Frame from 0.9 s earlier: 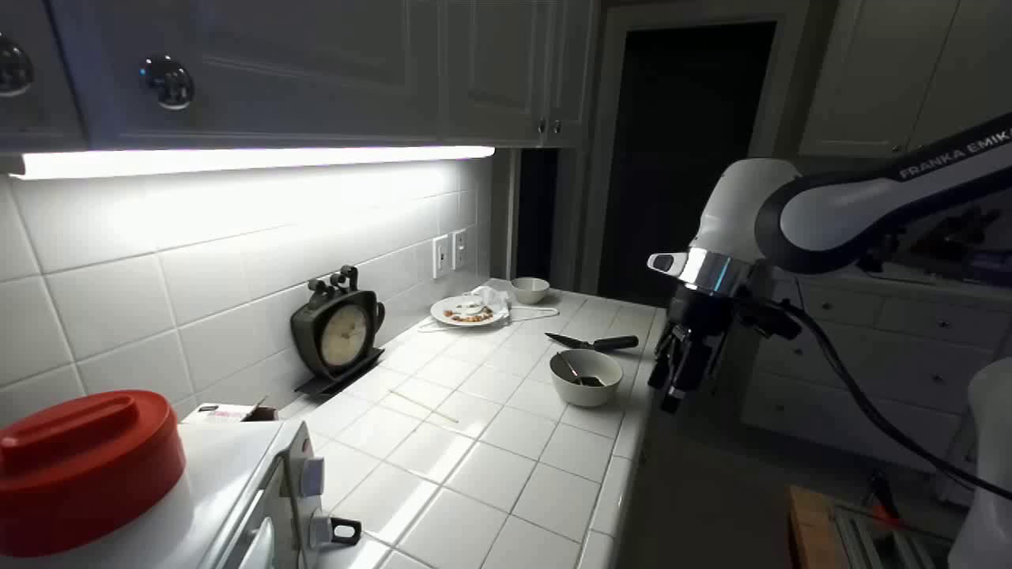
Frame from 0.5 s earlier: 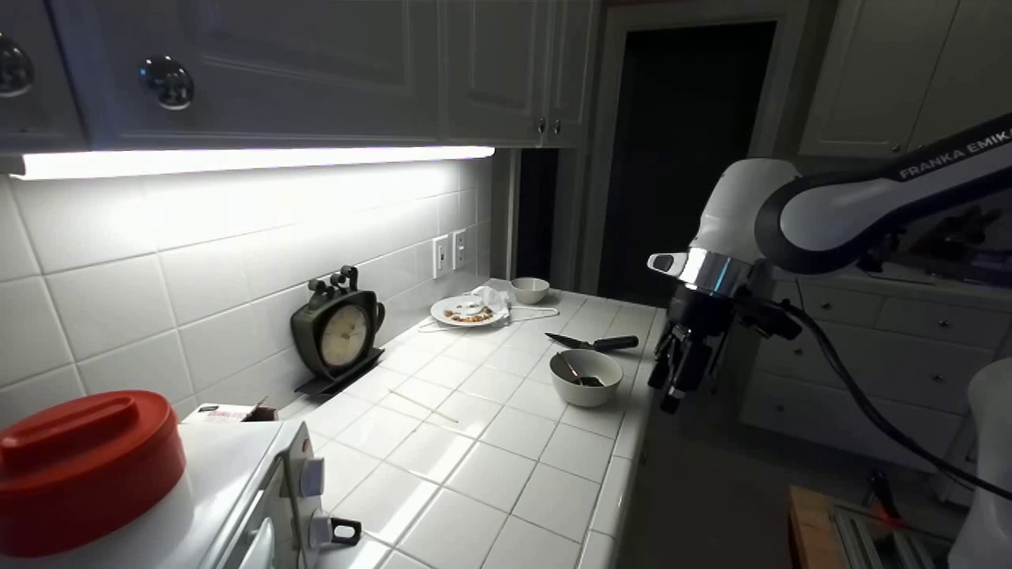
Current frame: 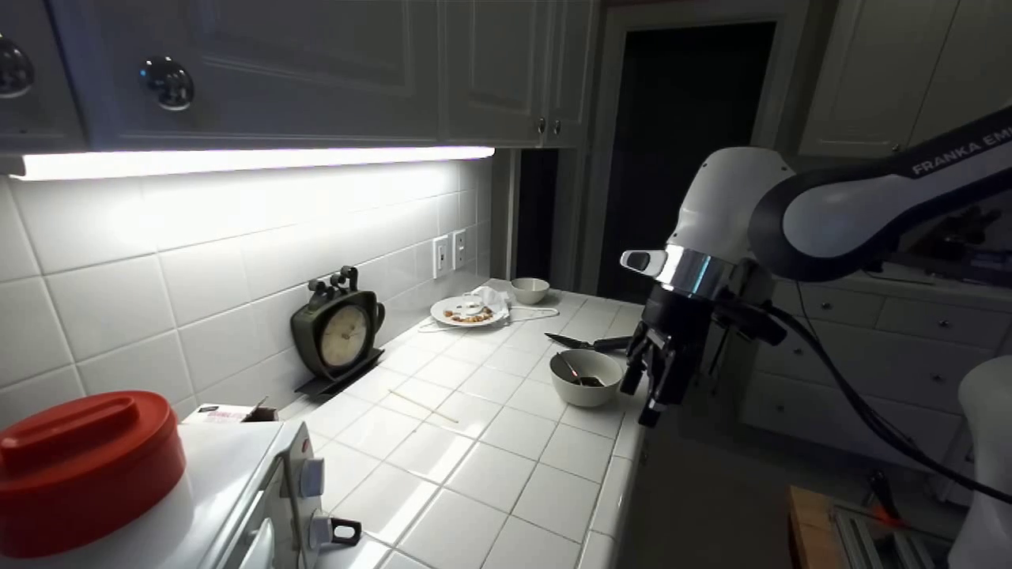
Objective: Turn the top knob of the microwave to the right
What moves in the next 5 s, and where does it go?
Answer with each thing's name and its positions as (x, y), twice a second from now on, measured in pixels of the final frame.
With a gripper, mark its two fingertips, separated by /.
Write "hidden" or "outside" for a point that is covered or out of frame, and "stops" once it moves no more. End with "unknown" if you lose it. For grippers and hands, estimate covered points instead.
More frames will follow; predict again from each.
gripper: (628, 392)/(645, 421) (553, 388)/(572, 421) (470, 392)/(478, 422) (414, 410)/(410, 439) (386, 425)/(375, 457) (375, 437)/(361, 472) (349, 459)/(332, 497) (334, 456)/(316, 484) (327, 464)/(319, 475) stops

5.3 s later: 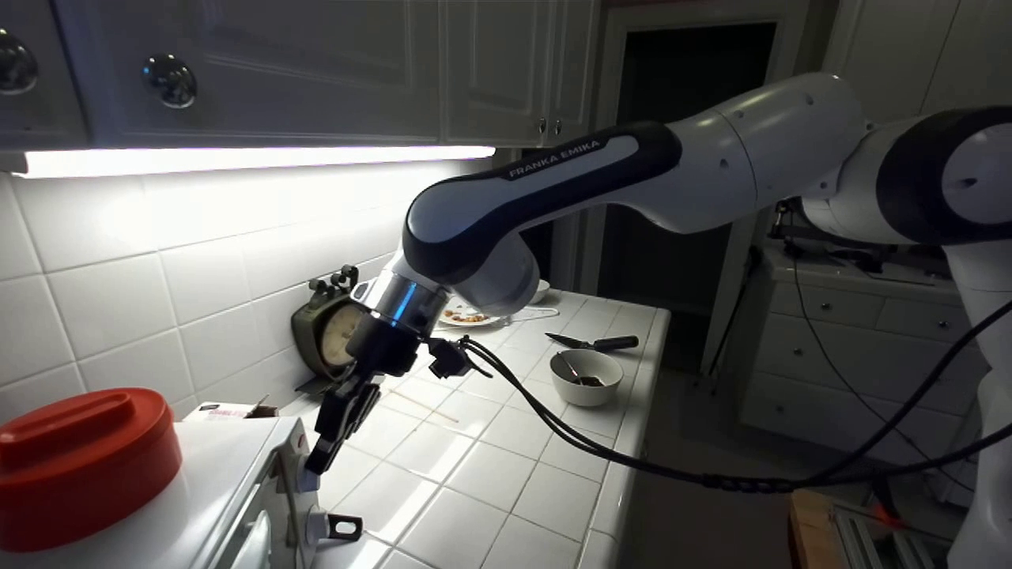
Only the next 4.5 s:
gripper: (321, 468)/(317, 470) (319, 464)/(315, 465) (319, 462)/(314, 461) (320, 461)/(315, 460) (326, 461)/(318, 458) (368, 484)/(340, 480) (383, 469)/(352, 480) (384, 435)/(367, 463) (364, 420)/(350, 465) (396, 401)/(378, 447)

